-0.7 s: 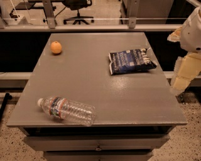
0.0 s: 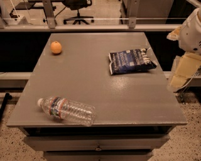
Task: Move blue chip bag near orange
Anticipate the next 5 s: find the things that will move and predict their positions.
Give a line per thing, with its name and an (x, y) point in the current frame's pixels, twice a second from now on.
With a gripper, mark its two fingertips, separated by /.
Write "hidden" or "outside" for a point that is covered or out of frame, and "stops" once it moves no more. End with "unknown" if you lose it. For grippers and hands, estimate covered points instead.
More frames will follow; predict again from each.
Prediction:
blue chip bag: (131, 62) (131, 62) (131, 62) (131, 62) (131, 61) (133, 53) (130, 49) (123, 46) (109, 42) (96, 38) (89, 38)
robot gripper: (171, 90)/(168, 37) (158, 84)/(158, 39) (146, 78)/(148, 41) (136, 71)/(140, 46) (133, 65)/(136, 53) (136, 54)/(138, 47) (134, 48)/(136, 44) (127, 45)/(128, 41) (113, 41)/(114, 36) (100, 37)/(101, 33) (93, 37)/(94, 33)

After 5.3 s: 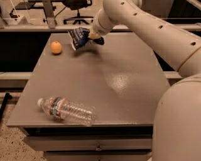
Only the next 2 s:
blue chip bag: (85, 38) (82, 41) (79, 42) stops
robot gripper: (89, 37)/(90, 33) (85, 39)/(86, 35) (83, 41)/(84, 37) (82, 45)/(84, 36) (82, 54)/(86, 33)

